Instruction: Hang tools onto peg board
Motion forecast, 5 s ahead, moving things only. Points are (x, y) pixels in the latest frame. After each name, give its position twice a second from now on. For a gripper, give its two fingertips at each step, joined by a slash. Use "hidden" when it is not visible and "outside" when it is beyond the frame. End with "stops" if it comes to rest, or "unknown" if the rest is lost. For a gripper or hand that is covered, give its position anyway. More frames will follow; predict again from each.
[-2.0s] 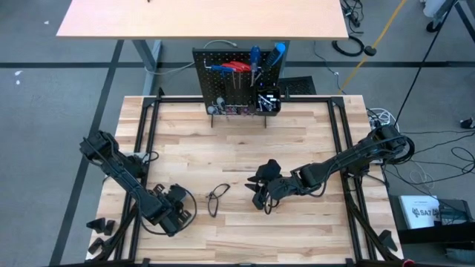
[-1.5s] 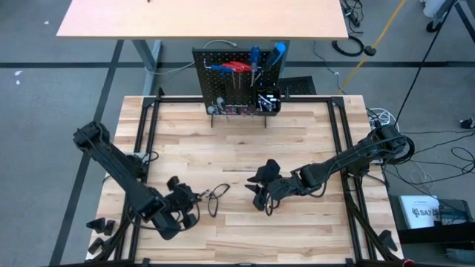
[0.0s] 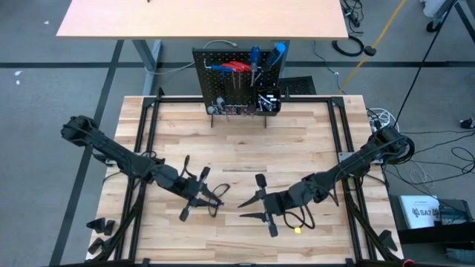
small metal bolt: (221, 204) (220, 203) (222, 200) (223, 197) (239, 165) (262, 98) stops
robot's left gripper: (220, 203)/(219, 206) (220, 203)/(219, 206) (222, 199)/(221, 202) (223, 197)/(222, 200) (215, 179)/(214, 188) (210, 168)/(212, 177) stops
robot's right gripper: (240, 216)/(238, 208) (231, 209)/(229, 193) (224, 205)/(221, 189) (218, 199)/(218, 196) (234, 164)/(234, 162) (263, 98)/(264, 97) (265, 90)/(266, 89) (261, 90)/(269, 86) (252, 105)/(256, 101) (256, 108)/(256, 108) (260, 103)/(260, 103)

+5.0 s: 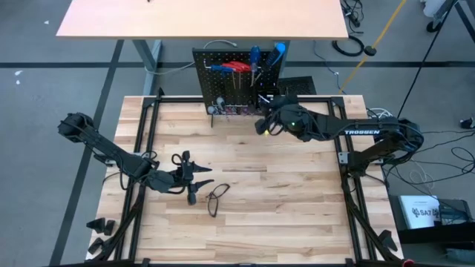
robot's left gripper: (212, 170)/(214, 180) (212, 170)/(214, 180) (212, 170)/(214, 180) (212, 170)/(213, 180) (212, 170)/(213, 180) (211, 170)/(213, 180) (212, 173)/(213, 183) (204, 189)/(205, 197) (216, 187)/(219, 194) (214, 183)/(218, 190) (214, 182)/(219, 189)
robot's right gripper: (260, 103)/(260, 103) (253, 116)/(253, 115) (259, 107)/(259, 107) (253, 114)/(253, 114) (263, 105)/(263, 105) (273, 96)/(273, 96) (254, 139)/(255, 139) (256, 182)/(256, 182) stops

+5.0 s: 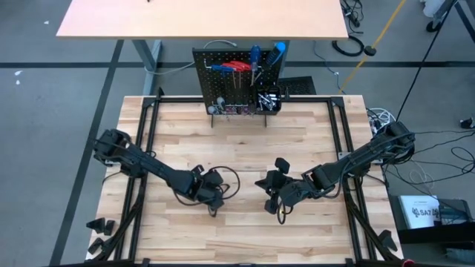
coiled black cable: (217, 199) (216, 198) (213, 196) (211, 183) (209, 156) (207, 128) (206, 97) (206, 88) (206, 88) (209, 85) (208, 83)
robot's left gripper: (214, 182)/(219, 189) (214, 180)/(218, 187) (215, 182)/(216, 183) (212, 170)/(213, 171) (201, 136)/(202, 137) (176, 84)/(177, 84) (206, 80)/(207, 81) (201, 76)/(202, 76) stops
robot's right gripper: (256, 183)/(256, 183) (256, 183)/(256, 183) (256, 182)/(256, 182) (256, 182)/(256, 182) (265, 176)/(265, 176) (272, 166)/(272, 166) (277, 169)/(277, 169) (289, 164)/(289, 164) (289, 156)/(289, 156) (286, 155)/(286, 155) (286, 156)/(286, 156)

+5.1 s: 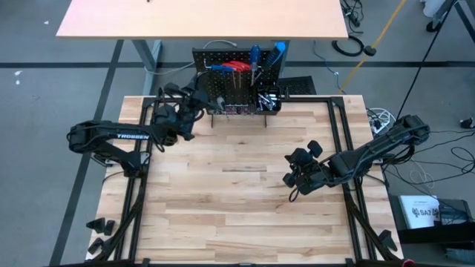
robot's left gripper: (198, 74)/(199, 75) (199, 75)/(200, 75) (201, 75)/(201, 76) (197, 74)/(198, 74) (202, 75)/(206, 77) (195, 73)/(202, 78) (195, 79)/(203, 83) (189, 110)/(196, 117) (202, 158)/(204, 168) (200, 152)/(201, 163) (183, 133)/(185, 143)
robot's right gripper: (285, 157)/(285, 157) (285, 157)/(285, 157) (285, 157)/(285, 157) (285, 158)/(285, 158) (285, 158)/(285, 158) (285, 158)/(285, 158) (285, 158)/(285, 158) (282, 159)/(282, 159) (270, 163)/(270, 163) (265, 163)/(265, 163) (288, 149)/(288, 149)

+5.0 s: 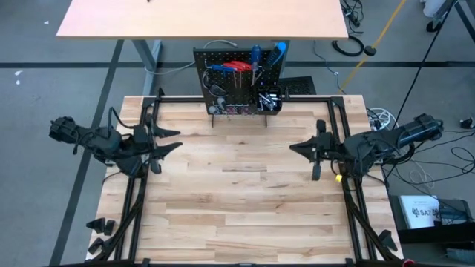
robot's left gripper: (182, 132)/(184, 142) (176, 129)/(178, 139) (177, 140)/(179, 148) (181, 145)/(182, 152) (180, 144)/(182, 152) (183, 153)/(183, 162) (186, 151)/(186, 159) (187, 147)/(187, 155) (189, 144)/(190, 152) stops
robot's right gripper: (289, 148)/(289, 148) (293, 141)/(293, 141) (290, 150)/(290, 150) (292, 154)/(292, 154) (305, 149)/(305, 149) (300, 161)/(300, 161) stops

